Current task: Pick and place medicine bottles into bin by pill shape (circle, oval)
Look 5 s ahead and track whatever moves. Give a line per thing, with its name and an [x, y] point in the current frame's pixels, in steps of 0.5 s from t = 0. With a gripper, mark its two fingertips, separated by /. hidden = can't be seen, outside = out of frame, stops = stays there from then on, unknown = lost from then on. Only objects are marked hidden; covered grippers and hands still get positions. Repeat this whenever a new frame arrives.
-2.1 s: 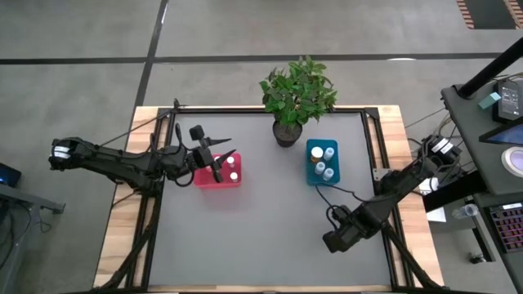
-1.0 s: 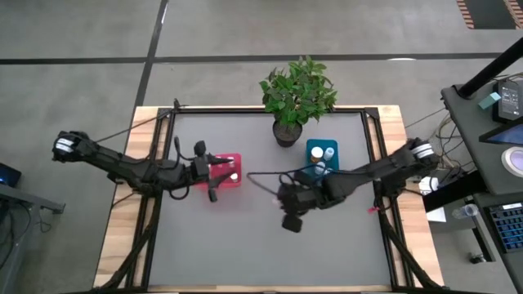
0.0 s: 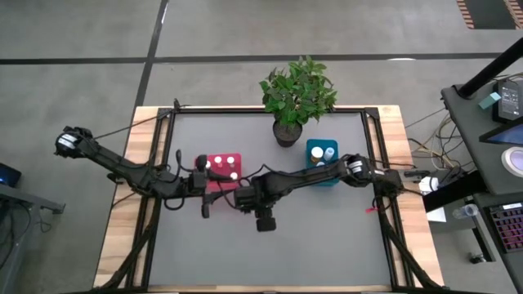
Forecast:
robot's left gripper: [233, 178]/[234, 187] [233, 177]/[234, 187] [230, 171]/[232, 181] [223, 178]/[222, 188] [218, 190]/[216, 200] [213, 180]/[209, 199] [209, 161]/[210, 180] [209, 161]/[210, 180] [209, 161]/[211, 180] [217, 166]/[218, 185] [237, 177]/[239, 195]
robot's right gripper: [259, 211]/[259, 207] [260, 211]/[259, 206] [263, 211]/[262, 206] [262, 207]/[262, 202] [262, 205]/[261, 200] [261, 204]/[261, 199] [265, 209]/[265, 204] [263, 211]/[263, 203] [262, 210]/[262, 200] [279, 215]/[278, 204] [288, 213]/[286, 203]

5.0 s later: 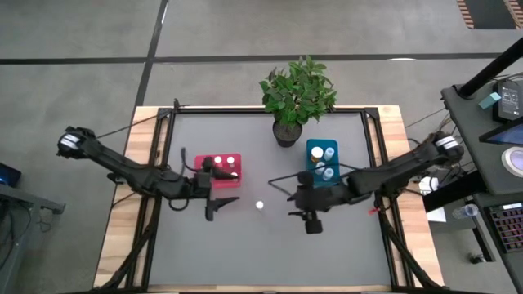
robot's left gripper: [237, 177]/[239, 195] [259, 191]/[260, 210] [263, 200]/[265, 216] [259, 197]/[261, 212] [260, 200]/[260, 209] [260, 202]/[260, 207] [244, 189]/[246, 194] [224, 171]/[226, 176] [218, 166]/[221, 170] stops
robot's right gripper: [288, 213]/[286, 203] [302, 205]/[299, 195] [316, 197]/[314, 187] stops

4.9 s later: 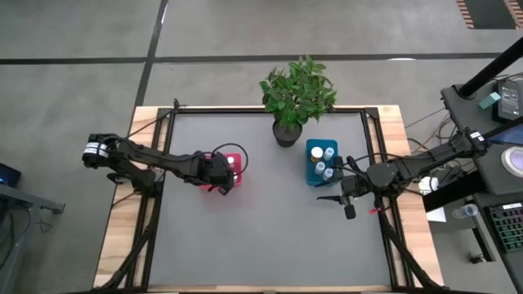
robot's left gripper: [217, 169]/[221, 172] [217, 169]/[221, 173] [215, 169]/[221, 175] [217, 171]/[222, 178] [231, 166]/[233, 175] [224, 166]/[224, 169] [212, 166]/[212, 166] [206, 166]/[206, 166] [207, 167]/[207, 167] [210, 169]/[210, 169] [211, 171]/[211, 171]
robot's right gripper: [317, 196]/[315, 188] [317, 196]/[315, 188] [317, 196]/[315, 188] [317, 196]/[315, 188] [316, 194]/[315, 187] [331, 187]/[330, 179] [343, 181]/[343, 175] [334, 174]/[334, 171] [332, 164]/[332, 162] [334, 161]/[334, 159] [337, 158]/[338, 156]

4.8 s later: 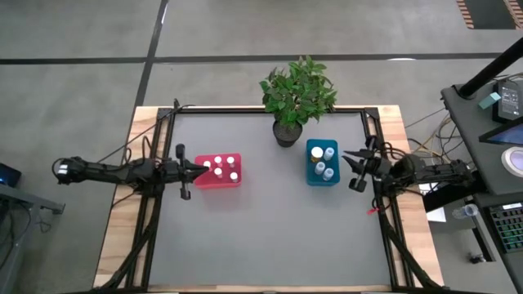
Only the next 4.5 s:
robot's right gripper: [339, 157]/[339, 155] [336, 158]/[337, 156] [336, 158]/[337, 156] [331, 167]/[331, 165] stops

